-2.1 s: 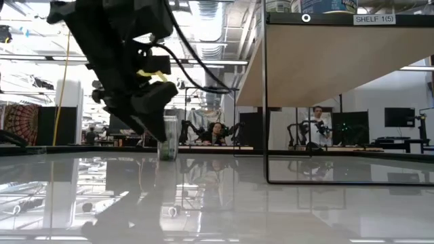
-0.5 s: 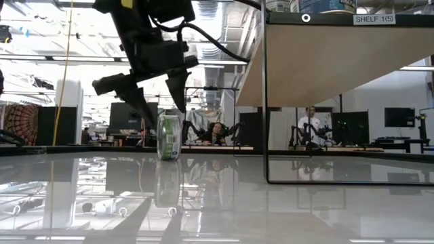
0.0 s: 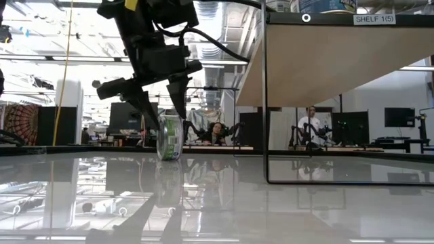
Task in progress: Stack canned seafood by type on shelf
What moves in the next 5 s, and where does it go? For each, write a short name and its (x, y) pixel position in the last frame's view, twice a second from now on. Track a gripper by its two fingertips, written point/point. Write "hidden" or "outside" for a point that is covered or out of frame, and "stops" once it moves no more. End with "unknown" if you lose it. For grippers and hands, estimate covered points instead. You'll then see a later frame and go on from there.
green-labeled tuna can: (170, 138) (156, 137) (142, 137) (138, 137) (140, 137) (144, 137) (147, 137) (151, 119) (175, 38) (203, 3) (227, 4)
robot's left gripper: (181, 117)/(159, 127) (172, 121)/(155, 128) (165, 107)/(149, 114) (132, 95)/(118, 93) (131, 102)/(127, 101) (143, 99)/(133, 105) (153, 123)/(141, 131) (149, 125)/(143, 128) (175, 23)/(172, 27) outside outside

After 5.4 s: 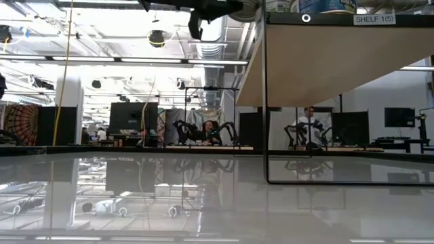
green-labeled tuna can: (244, 5) (245, 1) (252, 5) (259, 2) (261, 2) stops
robot's left gripper: outside/(242, 4) outside outside/(254, 8) outside/(261, 10) outside/(263, 8) stops
robot's right gripper: outside outside outside outside outside outside outside outside outside/(271, 8) (275, 4)/(274, 15) (281, 6)/(278, 18)

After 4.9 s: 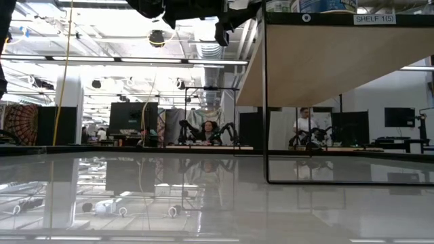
robot's left gripper: outside/(262, 7) outside/(263, 6) outside/(255, 0) outside/(248, 1) outside outside outside outside outside outside outside
robot's right gripper: (280, 6)/(277, 18) (284, 6)/(282, 17) (284, 6)/(282, 18) (285, 6)/(282, 17) (287, 0)/(284, 12) (292, 3)/(289, 15) outside/(291, 9) outside outside outside outside/(363, 10)

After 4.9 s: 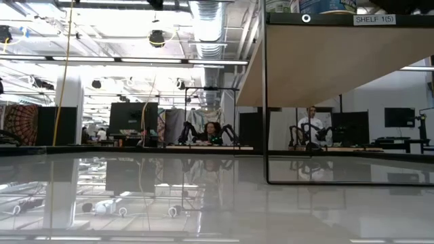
robot's left gripper: outside outside (141, 25)/(137, 18) (133, 33)/(126, 25) (122, 64)/(115, 55) (113, 93)/(106, 85) (108, 110)/(103, 103) (111, 102)/(106, 95) (112, 97)/(107, 90) stops
robot's right gripper: outside/(366, 7) outside/(364, 9) (370, 4)/(358, 21) (357, 37)/(349, 54) (358, 40)/(348, 55) (360, 54)/(351, 68) (361, 58)/(352, 71) stops

